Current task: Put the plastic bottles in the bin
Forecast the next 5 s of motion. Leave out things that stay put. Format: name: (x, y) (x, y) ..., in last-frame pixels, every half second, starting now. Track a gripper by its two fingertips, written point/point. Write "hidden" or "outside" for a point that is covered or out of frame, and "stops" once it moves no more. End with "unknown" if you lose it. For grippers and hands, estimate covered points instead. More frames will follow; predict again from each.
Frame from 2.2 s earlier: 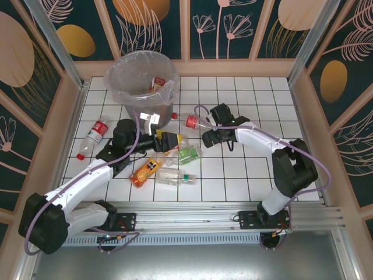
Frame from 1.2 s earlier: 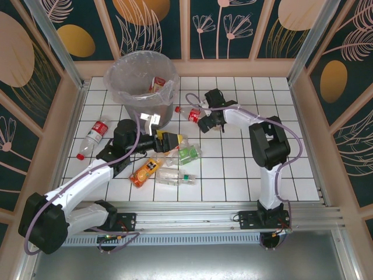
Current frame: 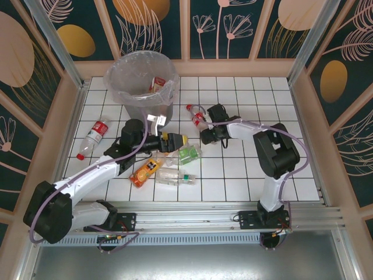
clear Coca-Cola bottle with red cap: (199, 121) (204, 115) (204, 121) (200, 128) (200, 127) (198, 100) (174, 79) (145, 61) (136, 67) (140, 79) (144, 83)
robot's left gripper: (177, 137)/(186, 139) (180, 131)/(190, 131) (191, 126)/(201, 126) (196, 127)/(205, 126) (197, 125)/(203, 123) (196, 100)/(204, 98) (154, 60)/(166, 56) (126, 44)/(141, 41) (128, 62)/(142, 63) (131, 75)/(145, 77) (133, 77)/(152, 79)
robot's right gripper: (205, 138)/(216, 134) (207, 135)/(218, 134) (203, 148)/(212, 145) (201, 153)/(208, 150) (199, 152)/(207, 149) (200, 151)/(211, 146) (203, 150)/(215, 145) (202, 151)/(214, 146) (200, 151)/(213, 146) stops

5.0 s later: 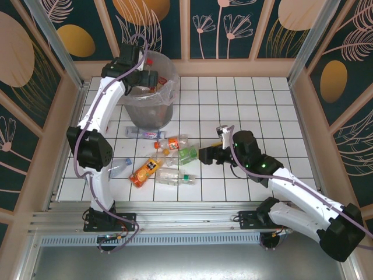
clear square bottle with white cap: (175, 177) (175, 177) (175, 177) (175, 177) (175, 177) (175, 176) (184, 163) (196, 142) (195, 140) stops
robot's left gripper: (132, 77)/(152, 79) (129, 62)/(151, 64) (140, 110)/(155, 113) (138, 116)/(152, 120) (138, 116)/(153, 120) (140, 118)/(154, 121) (154, 122)/(166, 124) (172, 135)/(185, 131) (184, 139)/(196, 133) (188, 134)/(196, 130) (187, 133)/(194, 129)
robot's right gripper: (198, 151)/(212, 147) (192, 151)/(207, 145) (180, 166)/(193, 157) (180, 185)/(190, 173) (181, 190)/(187, 178) (183, 190)/(187, 183) (192, 174)/(198, 169) (195, 158)/(202, 154) (193, 156)/(200, 153) (191, 156)/(198, 152) (190, 155)/(201, 150)

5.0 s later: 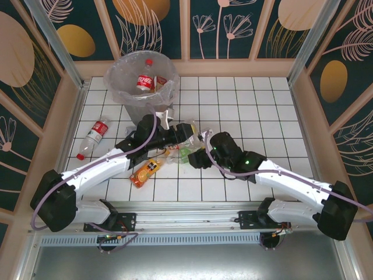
clear square bottle with white cap: (193, 138) (187, 112) (162, 68) (148, 61) (150, 75) (158, 84) stops
robot's left gripper: (187, 133)/(194, 129) (182, 100)/(192, 98) (151, 57)/(165, 55) (140, 55)/(155, 56) (144, 69)/(159, 71) (146, 70)/(164, 72) (146, 67)/(165, 69) (140, 110)/(158, 113) (141, 118)/(158, 120) stops
robot's right gripper: (190, 155)/(200, 150) (192, 153)/(208, 145) (196, 149)/(215, 142) (198, 149)/(217, 142) (197, 150)/(216, 144) (196, 151)/(214, 143) (187, 153)/(203, 142) (185, 159)/(199, 145) (181, 160)/(193, 144) (182, 163)/(193, 148) (187, 172)/(197, 158)

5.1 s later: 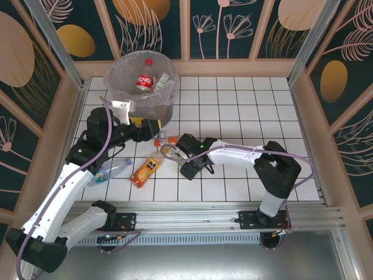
green-label bottle: (182, 159) (188, 154) (196, 147) (197, 139) (197, 139) (197, 139) (197, 138) (198, 129) (191, 100) (166, 73) (144, 61)
robot's left gripper: (143, 120)/(159, 122) (145, 122)/(160, 123) (152, 125)/(164, 124) (177, 141)/(187, 138) (189, 143)/(198, 140) (192, 140)/(199, 137) (192, 138)/(198, 136) (192, 133)/(198, 131) (184, 96)/(194, 95) (154, 58)/(167, 56) (134, 56)/(149, 55)
robot's right gripper: (188, 173)/(199, 160) (189, 172)/(198, 162) (200, 160)/(210, 153) (200, 154)/(210, 148) (198, 154)/(208, 148) (197, 155)/(207, 148) (197, 154)/(206, 148) (195, 156)/(209, 146) (198, 150)/(215, 140) (201, 147)/(218, 139) (202, 147)/(219, 139)

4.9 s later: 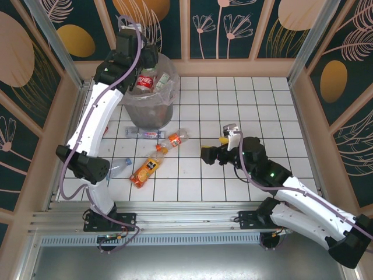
green-label bottle: (146, 57) (136, 75) (134, 82) stops
orange juice bottle with yellow cap: (148, 170) (148, 170) (148, 170) (148, 170) (148, 170) (148, 170) (148, 170) (149, 170) (153, 172) (164, 164) (183, 140)
robot's left gripper: (137, 52)/(151, 50) (128, 63)/(142, 64) (121, 71)/(137, 72) (120, 67)/(141, 68) (108, 97)/(132, 95) (132, 141)/(152, 139) (142, 158)/(162, 158) (144, 167)/(163, 168) (146, 177)/(160, 180) (160, 171)/(170, 172) (181, 149)/(189, 150)
robot's right gripper: (202, 147)/(219, 139) (201, 148)/(219, 141) (200, 147)/(217, 142) (199, 147)/(217, 142) (198, 148)/(216, 143) (200, 150)/(217, 144) (200, 151)/(216, 145) (199, 151)/(216, 145) (199, 152)/(216, 146) (202, 149)/(219, 147) (206, 146)/(222, 142)

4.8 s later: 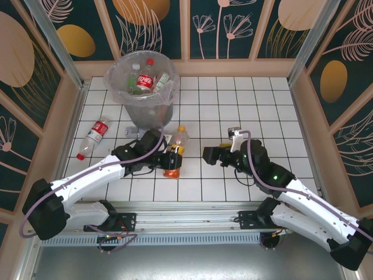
orange juice bottle with yellow cap: (176, 152) (195, 122) (201, 96) (170, 68) (151, 58) (152, 68) (152, 76) (151, 82) stops
robot's left gripper: (172, 160)/(181, 162) (193, 133)/(201, 136) (197, 97)/(205, 100) (162, 63)/(173, 65) (142, 66)/(153, 68) (144, 76)/(156, 79) (145, 77)/(161, 81) (141, 69)/(162, 71) (147, 93)/(166, 99) (163, 127)/(179, 136) (165, 133)/(179, 142)
robot's right gripper: (203, 148)/(220, 145) (213, 140)/(230, 136) (214, 136)/(231, 130) (210, 136)/(227, 130) (208, 137)/(225, 132) (207, 137)/(224, 132) (207, 138)/(224, 133) (207, 139)/(225, 135) (207, 141)/(224, 135) (207, 145)/(224, 139) (207, 146)/(224, 139)

